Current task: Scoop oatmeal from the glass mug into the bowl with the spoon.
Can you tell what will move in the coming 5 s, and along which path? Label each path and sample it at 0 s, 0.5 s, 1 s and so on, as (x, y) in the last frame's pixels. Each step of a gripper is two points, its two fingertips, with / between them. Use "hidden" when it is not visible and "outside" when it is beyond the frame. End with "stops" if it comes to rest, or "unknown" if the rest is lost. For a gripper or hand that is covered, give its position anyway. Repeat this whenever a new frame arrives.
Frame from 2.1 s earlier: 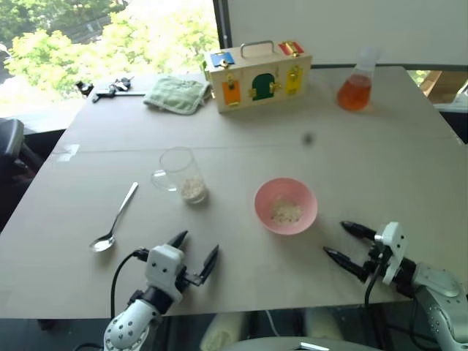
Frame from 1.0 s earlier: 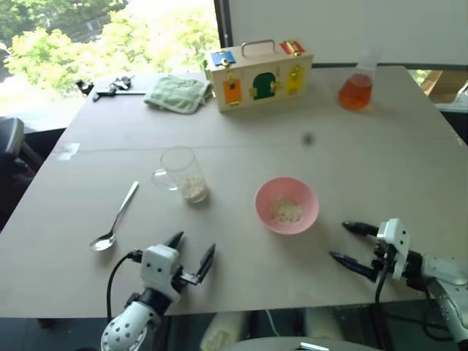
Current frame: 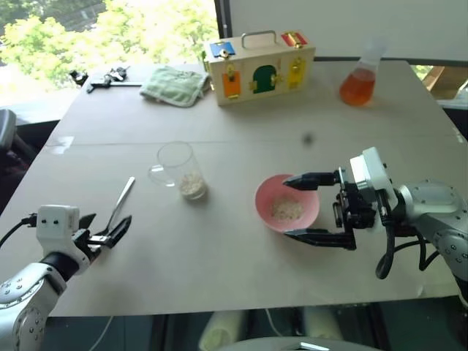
metal spoon: (115, 219) (116, 216) (118, 214) (121, 222) (152, 181) (192, 151) (240, 159) (245, 164) (248, 162) (257, 161) (261, 153)
glass mug with oatmeal: (181, 175) (181, 175) (181, 175) (181, 175) (176, 174) (171, 173) stops
left gripper: (96, 214)/(132, 215) (98, 218)/(129, 219) (102, 219)/(127, 222) (106, 232)/(126, 235) (137, 190)/(158, 198) (177, 159)/(198, 171) (224, 165)/(240, 180) (230, 168)/(245, 184) (222, 163)/(242, 180) (172, 148)/(209, 166) (112, 170)/(155, 177)
right gripper: (282, 183)/(284, 233) (282, 186)/(283, 236) (281, 188)/(282, 239) (281, 189)/(281, 240) (278, 149)/(269, 183) (272, 121)/(258, 137) (261, 134)/(256, 134) (266, 131)/(262, 132) (266, 128)/(263, 130) (273, 128)/(270, 130) (276, 119)/(273, 121)

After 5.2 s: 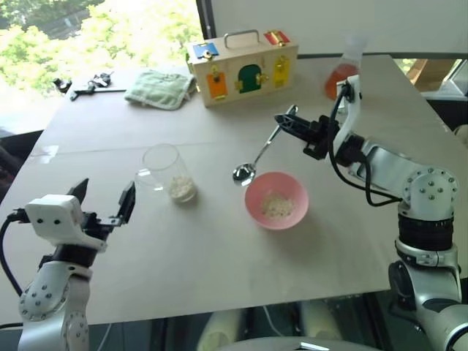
metal spoon: (262, 150) (267, 145) (271, 143) (271, 144) (273, 144) (270, 134) (258, 116) (248, 120) (242, 138) (235, 156) (238, 146)
glass mug with oatmeal: (168, 174) (168, 174) (168, 174) (167, 174) (165, 178) (170, 176) (180, 171) (195, 168) (212, 167) (229, 165) (229, 165)
left gripper: (88, 178)/(134, 181) (113, 175)/(144, 178) (126, 173)/(145, 177) (134, 173)/(145, 176) (139, 171)/(147, 173) (145, 169)/(150, 171) (152, 164)/(157, 165) (167, 159)/(172, 160) (185, 155)/(190, 157) (203, 152)/(208, 154) (205, 150)/(209, 152)
right gripper: (278, 116)/(274, 118) (282, 111)/(279, 113) (286, 110)/(283, 112) (286, 111)/(283, 113) (287, 111)/(284, 113) (286, 99)/(283, 101) (274, 78)/(270, 80) (260, 83)/(255, 85) (248, 105)/(244, 108) (235, 128)/(232, 131) (247, 116)/(243, 118)

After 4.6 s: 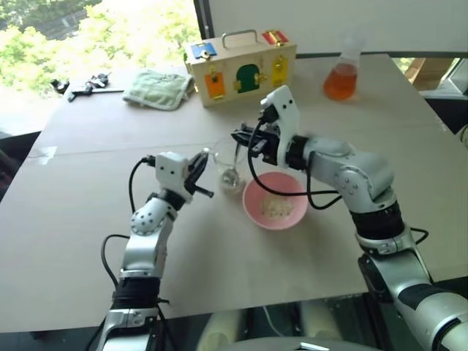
metal spoon: (235, 159) (239, 143) (245, 134) (253, 126) (255, 123) (260, 124) (279, 129) (302, 161) (287, 167) (285, 166) (269, 95)
glass mug with oatmeal: (229, 165) (229, 165) (230, 164) (231, 164) (231, 164) (233, 163) (236, 161) (239, 159) stops
left gripper: (204, 151)/(208, 153) (205, 149)/(209, 152) (207, 149)/(210, 151) (208, 148)/(211, 151) (208, 148)/(212, 151) (210, 148)/(214, 150) (214, 146)/(217, 148) (216, 144)/(220, 146) stops
right gripper: (234, 132)/(231, 135) (250, 112)/(246, 114) (262, 102)/(259, 104) (272, 95)/(268, 98) (276, 93)/(272, 95) (285, 95)/(281, 97) (303, 100)/(300, 102) (320, 132)/(317, 135) (287, 137)/(283, 141) (286, 138)/(282, 142) (285, 50)/(281, 52)

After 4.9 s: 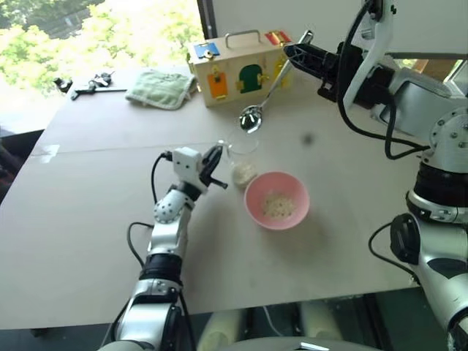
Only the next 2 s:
metal spoon: (273, 86) (252, 131) (230, 158) (212, 157) (208, 155)
glass mug with oatmeal: (241, 159) (236, 161) (223, 163) (206, 164) (203, 164)
left gripper: (219, 144)/(222, 146) (213, 146)/(217, 149) (199, 150)/(203, 152) (177, 157)/(190, 162) (166, 166)/(192, 172)
right gripper: (288, 48)/(284, 50) (274, 61)/(269, 63) (278, 74)/(274, 76) (298, 81)/(294, 84) (300, 82)/(296, 85)

